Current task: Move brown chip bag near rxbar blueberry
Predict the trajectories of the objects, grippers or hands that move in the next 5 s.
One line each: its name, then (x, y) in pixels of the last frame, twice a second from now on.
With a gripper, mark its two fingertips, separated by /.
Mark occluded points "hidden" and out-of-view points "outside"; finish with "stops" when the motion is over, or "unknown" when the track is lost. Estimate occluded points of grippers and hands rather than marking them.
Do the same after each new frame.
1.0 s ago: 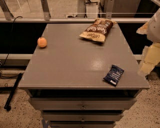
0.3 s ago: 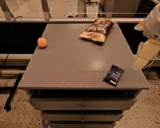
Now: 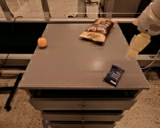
brown chip bag: (99, 30) (99, 30) (99, 30) (99, 30) (99, 30) (98, 29) (98, 27) (98, 27) (96, 26) (97, 26) (101, 29)
robot gripper with yellow fingers: (128, 58)/(133, 23) (116, 47)/(127, 21) (107, 41)/(120, 21) (99, 36)/(113, 21) (96, 35)/(109, 22) (95, 35)/(106, 23) (96, 33)/(100, 29) (97, 31)/(99, 28) (96, 29)/(98, 26) (98, 27)/(99, 24) (103, 30)/(104, 27)

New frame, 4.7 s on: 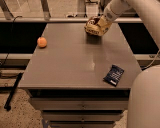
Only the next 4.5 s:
brown chip bag: (98, 26) (103, 31) (108, 37) (112, 41) (112, 43) (112, 46) (112, 47) stops
robot gripper with yellow fingers: (98, 26)/(99, 24) (106, 32)/(106, 29) (113, 38)/(113, 34) (118, 43)/(119, 39) (118, 47)/(119, 43) (118, 51)/(119, 46) (119, 52)/(120, 48) (119, 60)/(120, 42) (125, 60)/(127, 35) (132, 58)/(134, 30)

